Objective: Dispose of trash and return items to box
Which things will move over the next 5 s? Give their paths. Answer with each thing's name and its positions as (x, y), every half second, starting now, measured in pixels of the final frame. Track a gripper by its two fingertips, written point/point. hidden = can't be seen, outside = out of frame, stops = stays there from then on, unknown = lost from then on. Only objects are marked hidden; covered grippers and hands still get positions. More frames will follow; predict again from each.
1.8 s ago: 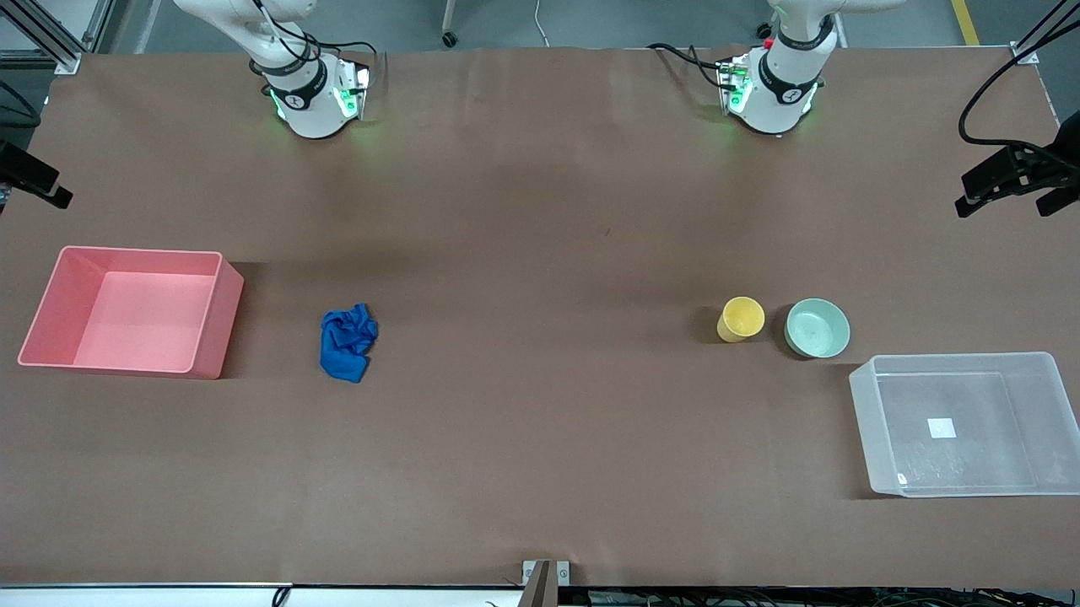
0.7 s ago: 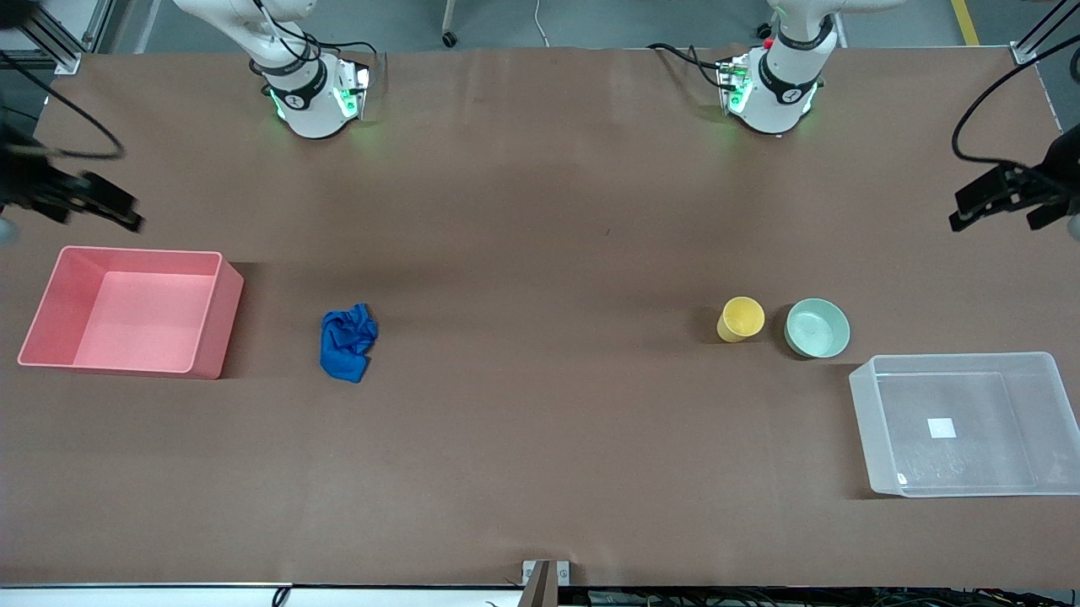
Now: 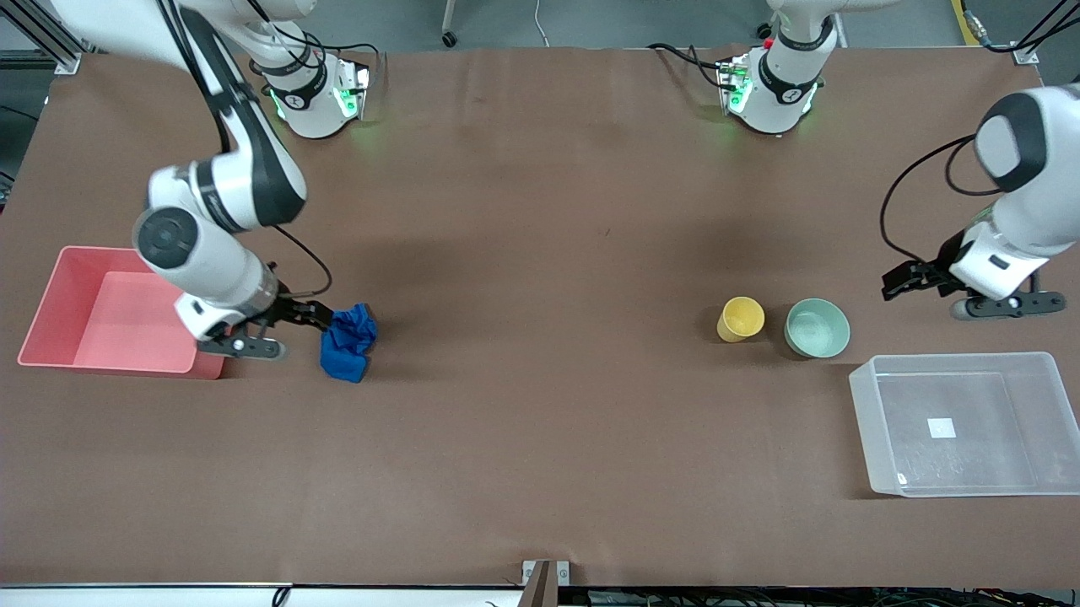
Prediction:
crumpled blue cloth: (348, 342) (348, 342) (348, 342) (348, 344) (294, 319) (144, 298) (116, 306) (134, 310) (154, 313) (165, 315) (165, 315)
mint green bowl: (817, 329) (817, 329) (817, 329) (817, 329) (836, 334) (893, 353) (931, 412) (930, 418) stops
robot's left gripper: (886, 297)/(937, 293) (854, 309)/(898, 305) (832, 319)/(873, 315) (827, 329)/(846, 328) (862, 335)/(864, 335) (928, 357)/(929, 357) (967, 423)/(969, 423) (976, 423)/(978, 423) (954, 421)/(970, 422) (965, 419)/(1010, 423) (918, 358)/(971, 364)
robot's right gripper: (274, 322)/(323, 326) (312, 338)/(356, 338) (327, 335)/(360, 335) (339, 336)/(346, 336) (281, 309)/(289, 309) (123, 288)/(133, 287) (92, 299)/(101, 298) (135, 311)/(157, 309) (103, 321)/(155, 319) (53, 256)/(116, 260) outside/(16, 214)

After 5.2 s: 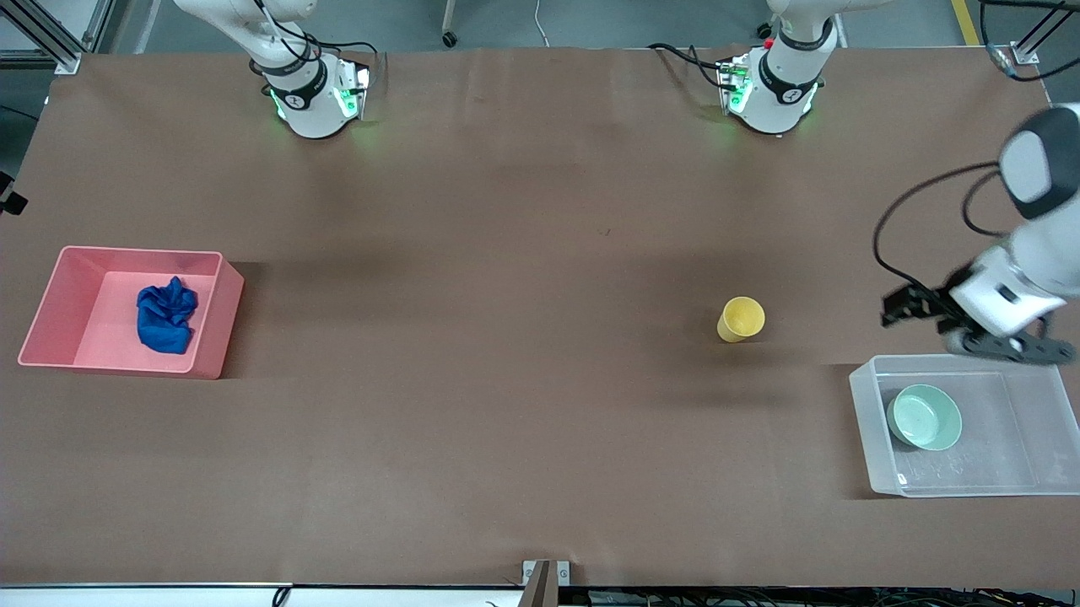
yellow cup: (741, 319) (741, 319) (741, 319) (741, 319) (741, 319) (760, 334) (851, 362) (955, 410) (953, 425) (928, 425) (928, 425)
robot's left gripper: (888, 325)/(939, 331) (804, 291)/(849, 295) (755, 303)/(794, 306) (740, 312)/(776, 316) (750, 324)/(759, 325) (770, 341)/(772, 341) (864, 365)/(866, 365) (979, 418)/(981, 418) (970, 431)/(972, 431) (940, 428)/(956, 430) (931, 432)/(973, 437)
robot's right gripper: outside/(18, 208) outside/(42, 206) stops

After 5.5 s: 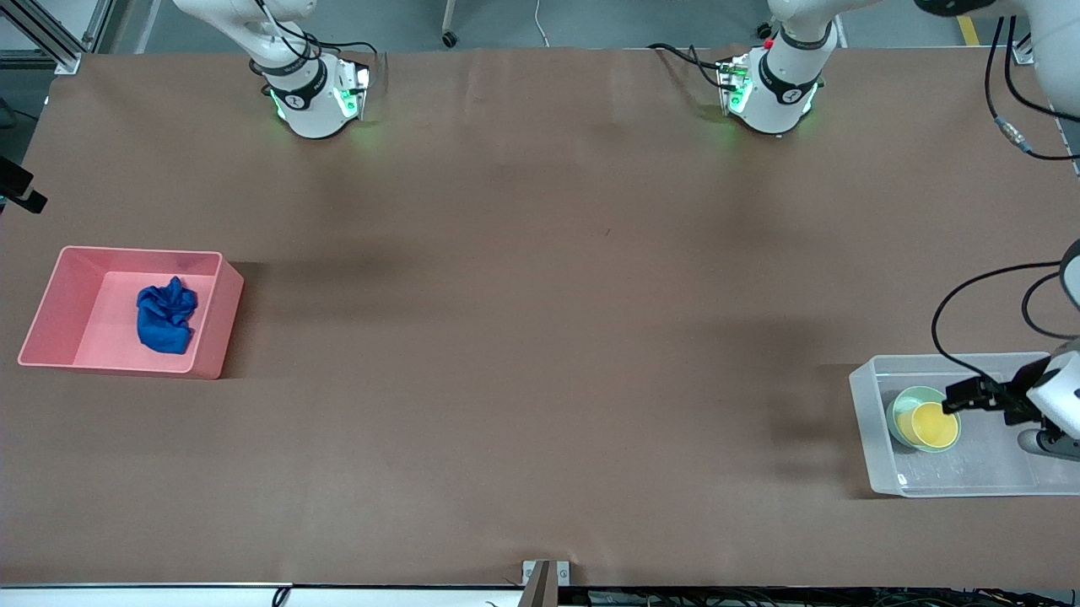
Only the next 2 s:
robot's left gripper: (947, 409)/(1004, 418) (938, 343)/(1007, 354) (936, 248)/(1015, 262) (955, 205)/(1037, 216) (944, 202)/(1022, 206)

